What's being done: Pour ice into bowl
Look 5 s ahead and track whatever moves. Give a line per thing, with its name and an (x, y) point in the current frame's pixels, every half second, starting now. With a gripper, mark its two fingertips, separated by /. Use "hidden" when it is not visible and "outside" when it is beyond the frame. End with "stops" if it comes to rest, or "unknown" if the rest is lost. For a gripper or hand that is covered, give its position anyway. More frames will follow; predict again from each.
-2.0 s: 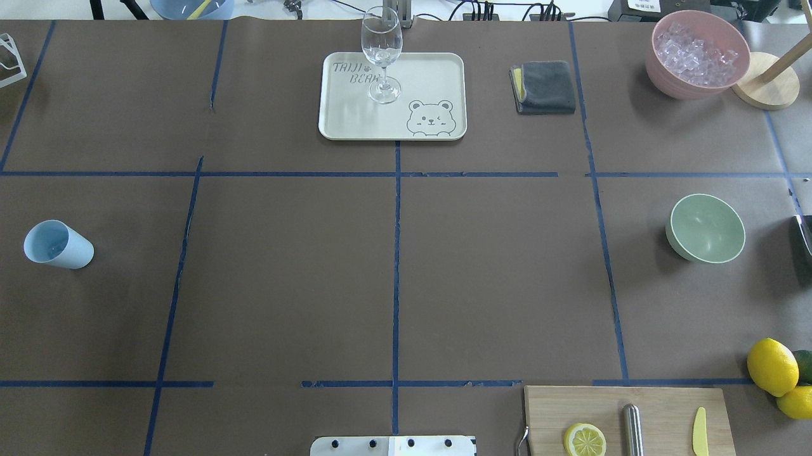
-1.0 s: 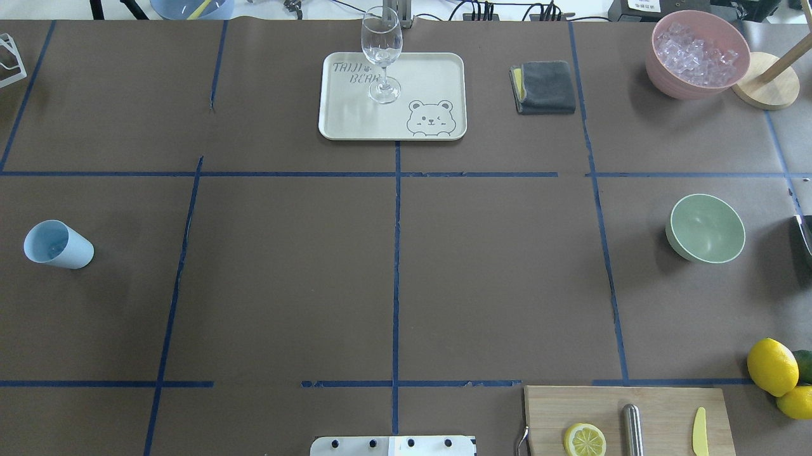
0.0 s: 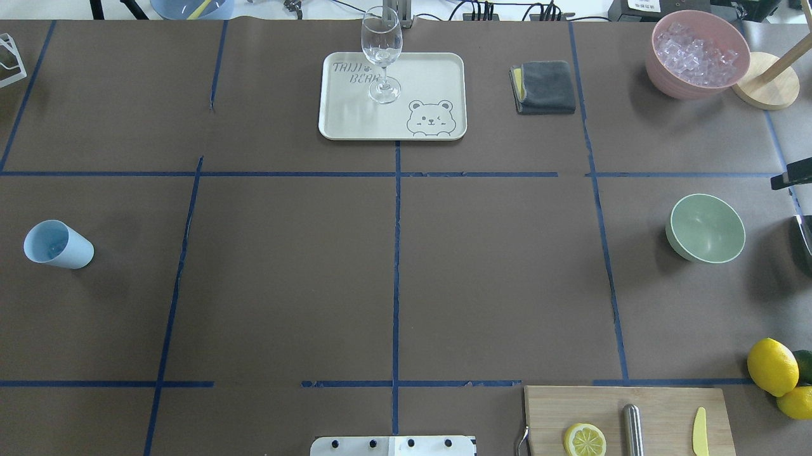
green bowl: (705, 229) (705, 229) (705, 229) (713, 237) (719, 246) (704, 211) (626, 161) (523, 148) (432, 167) (383, 189) (370, 195)
robot's left gripper: outside outside outside outside outside outside outside outside/(25, 250) (6, 272)/(54, 273) (33, 260)/(83, 261) (30, 249)/(81, 250)
robot's right gripper: (770, 186)/(809, 192) (730, 220)/(769, 221) (710, 243)/(749, 242) (727, 256)/(748, 255) (740, 254)/(743, 254) (728, 215)/(729, 216) (658, 173)/(660, 174) (553, 165)/(555, 167) (449, 192)/(451, 193) (418, 212)/(420, 213) (404, 215)/(407, 216)

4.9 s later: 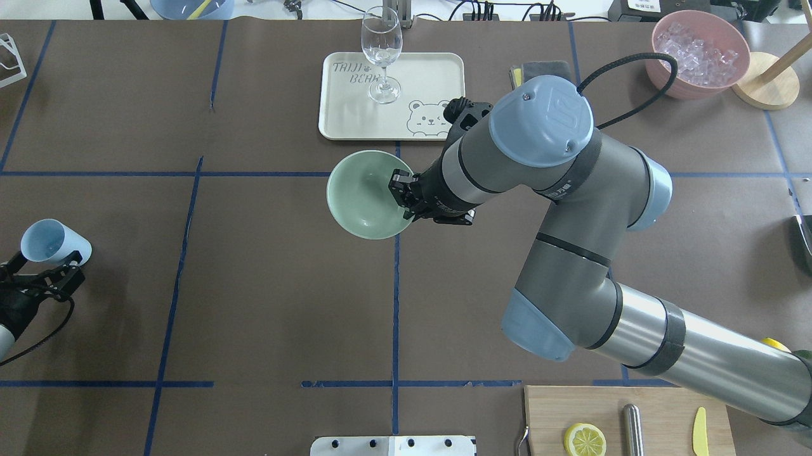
light blue cup: (56, 243) (59, 243) (61, 240) (62, 234) (66, 227) (68, 195) (68, 170) (74, 157) (107, 149) (145, 167) (184, 184)
green bowl: (372, 194) (365, 198) (363, 201) (361, 206) (359, 210) (337, 219) (313, 224) (295, 227) stops
robot's left gripper: (27, 252)/(78, 253) (47, 248)/(96, 248) (57, 246)/(104, 247) (52, 230)/(100, 231) (58, 220)/(100, 220) (63, 177)/(102, 182) (59, 157)/(100, 163) (68, 151)/(110, 159) (125, 148)/(165, 157) (172, 162)/(212, 178) (174, 168)/(208, 189)
robot's right gripper: (407, 214)/(410, 215) (401, 217)/(404, 218) (399, 219)/(402, 220) (398, 223)/(401, 224) (394, 229)/(396, 230) (368, 236)/(371, 236) (337, 245)/(340, 245) (313, 240)/(330, 246) (316, 202)/(365, 220) (401, 176)/(450, 188) (428, 177)/(476, 185)

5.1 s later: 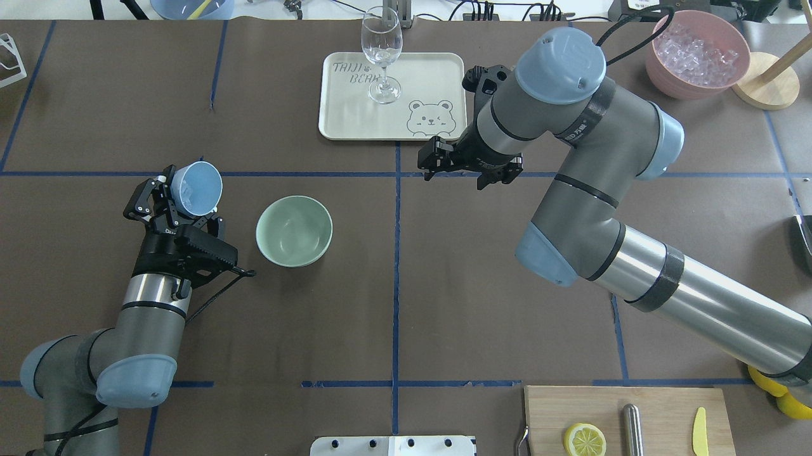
light blue cup: (195, 189) (206, 201) (211, 199) (215, 194) (219, 193) (217, 190) (196, 192) (156, 197) (84, 202) (44, 207) (27, 205)
robot's left gripper: (178, 172)/(208, 194) (199, 176)/(218, 200) (213, 173)/(218, 195) (224, 168)/(220, 189) (228, 170)/(223, 190) (226, 162)/(222, 184) (208, 168)/(205, 193) (145, 169)/(152, 201) (70, 171)/(96, 206) (33, 191)/(73, 217) (20, 200)/(64, 213)
robot's right gripper: (433, 179)/(481, 187) (443, 185)/(489, 192) (443, 185)/(489, 193) (442, 185)/(488, 193) (441, 186)/(487, 194) (437, 190)/(483, 198) (429, 191)/(476, 199) (422, 195)/(469, 202) (407, 204)/(454, 211) (392, 211)/(440, 219) (391, 213)/(439, 220)

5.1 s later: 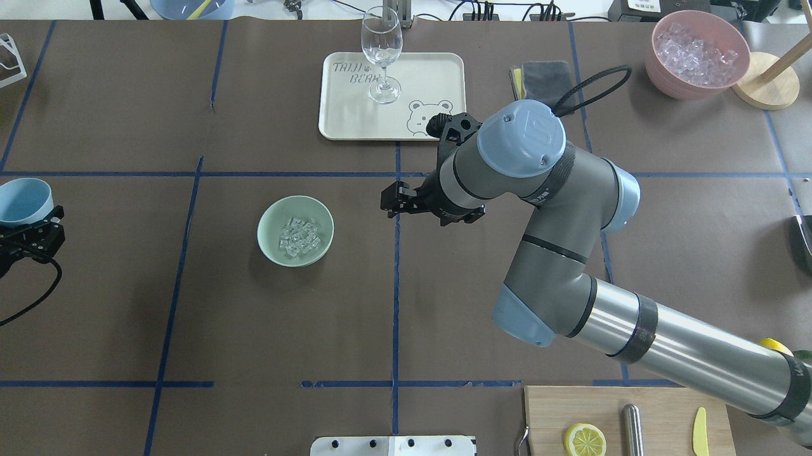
light blue cup: (23, 204) (34, 202) (46, 216) (58, 231) (61, 235) (66, 241) stops
robot's left gripper: (16, 198)/(60, 208) (30, 199)/(70, 200) (39, 215)/(77, 212) (54, 228)/(88, 224) (47, 231)/(95, 225) (37, 227)/(86, 221) (18, 207)/(73, 205) outside/(46, 166) outside/(28, 149) outside/(20, 147) outside/(19, 157)
robot's right gripper: (390, 213)/(438, 220) (386, 216)/(434, 225) (378, 223)/(426, 232) (373, 227)/(421, 236) (367, 232)/(416, 241) (362, 240)/(411, 248) (338, 239)/(387, 248) (308, 229)/(356, 238) (308, 236)/(354, 244) (324, 240)/(341, 243) (322, 238)/(325, 238)

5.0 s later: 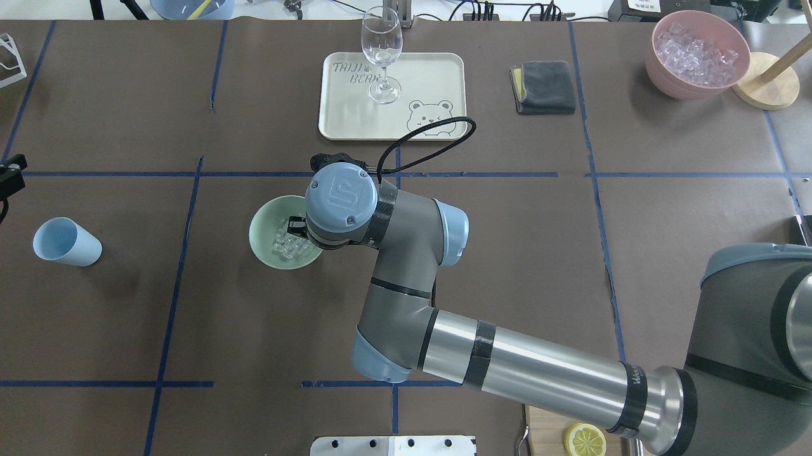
green bowl: (288, 232) (309, 212) (377, 193) (490, 192) (621, 215) (684, 238) (696, 242) stops
ice cubes: (292, 239) (312, 221) (375, 205) (481, 205) (606, 227) (669, 251) (680, 252) stops
robot's left gripper: outside/(19, 157) outside outside outside outside outside outside outside outside outside outside
robot's right gripper: (322, 238)/(325, 238) (328, 220)/(330, 221) (431, 197)/(434, 197) (560, 196)/(563, 196) (675, 223)/(677, 222) (711, 241)/(713, 241) (750, 225)/(778, 222) outside outside outside outside

